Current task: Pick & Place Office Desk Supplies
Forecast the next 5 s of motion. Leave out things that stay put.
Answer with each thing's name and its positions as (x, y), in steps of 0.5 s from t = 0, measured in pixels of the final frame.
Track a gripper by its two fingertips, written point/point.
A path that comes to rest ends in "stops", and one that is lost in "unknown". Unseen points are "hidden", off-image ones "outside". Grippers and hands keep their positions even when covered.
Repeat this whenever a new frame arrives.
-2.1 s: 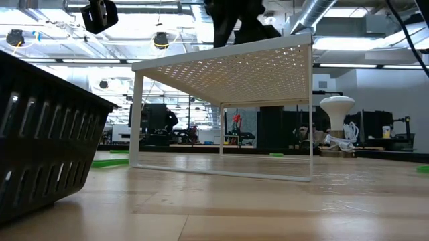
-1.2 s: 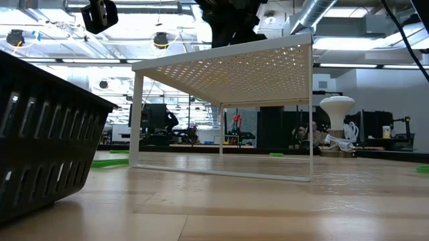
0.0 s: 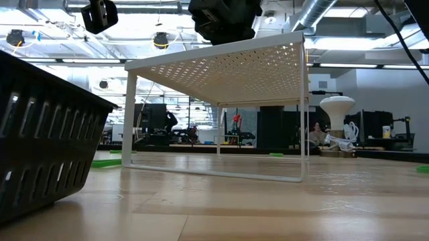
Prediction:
yellow plastic item: hidden hidden (253, 34) (288, 21) hidden hidden hidden hidden hidden hidden hidden
robot's right gripper: (216, 79)/(217, 79) (221, 67)/(221, 67) (244, 31)/(244, 31) (300, 8)/(300, 8) outside outside outside outside outside outside outside

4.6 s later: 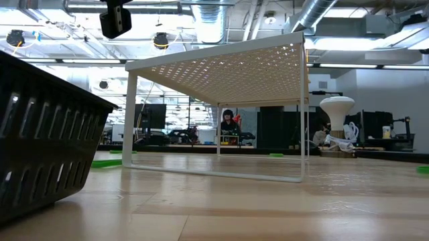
robot's left gripper: outside outside (101, 14)/(101, 12) (144, 43)/(148, 31) (127, 66)/(133, 60) (118, 102)/(125, 98) (128, 126)/(135, 123) (128, 130)/(136, 127) (124, 141)/(132, 139) (123, 142)/(129, 141) (125, 139)/(131, 139)
robot's right gripper: outside (392, 18)/(405, 31) (305, 21)/(318, 35) (288, 18)/(303, 32) (281, 15)/(296, 29) (285, 6)/(299, 22) (290, 1)/(305, 17) (290, 3)/(305, 19) (288, 6)/(302, 22) (286, 10)/(301, 25) (285, 12)/(300, 27)

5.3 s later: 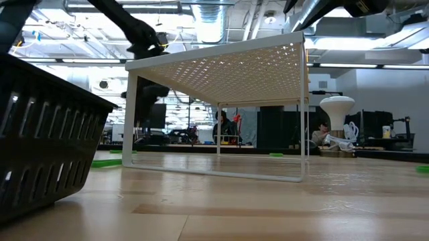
robot's left gripper: (137, 122)/(143, 122) (142, 131)/(148, 131) (126, 140)/(132, 140) (117, 143)/(123, 142) (120, 144)/(126, 142) (133, 140)/(142, 136) (140, 141)/(148, 139) (133, 150)/(141, 147) (130, 150)/(137, 148) (129, 149)/(135, 147) (132, 149)/(139, 145)
robot's right gripper: (286, 12)/(300, 27) (291, 9)/(306, 25) (294, 9)/(309, 25) (294, 9)/(308, 25) (296, 6)/(310, 22) (298, 4)/(313, 21) (297, 4)/(312, 21) (298, 2)/(314, 19) (298, 1)/(314, 18) outside/(317, 15) outside/(322, 11)

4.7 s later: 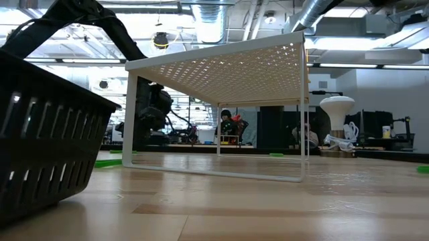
robot's left gripper: (130, 150)/(136, 147) (132, 149)/(139, 145) (123, 139)/(131, 135) (108, 144)/(116, 143) (105, 146)/(111, 145) (107, 148)/(114, 147) (111, 149)/(115, 148) (113, 149)/(116, 148) (114, 149)/(116, 148) (116, 150)/(116, 150) (129, 127)/(129, 127)
robot's right gripper: outside/(320, 12) outside/(323, 11) outside/(324, 10) outside/(327, 7) outside/(347, 7) outside outside outside outside stops

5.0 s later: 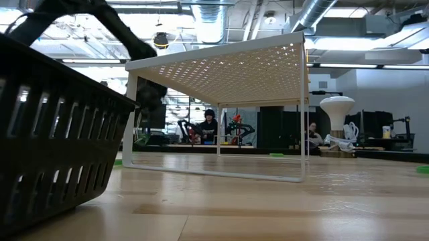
robot's left gripper: (129, 127)/(129, 127) (112, 77)/(112, 77) outside outside outside outside outside outside outside outside outside

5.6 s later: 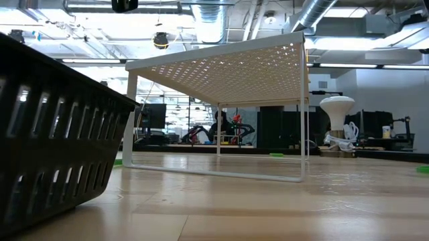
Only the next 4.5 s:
robot's left gripper: outside outside outside outside outside outside (108, 13)/(108, 2) (83, 50)/(81, 35) (65, 87)/(54, 71) (78, 100)/(38, 77)

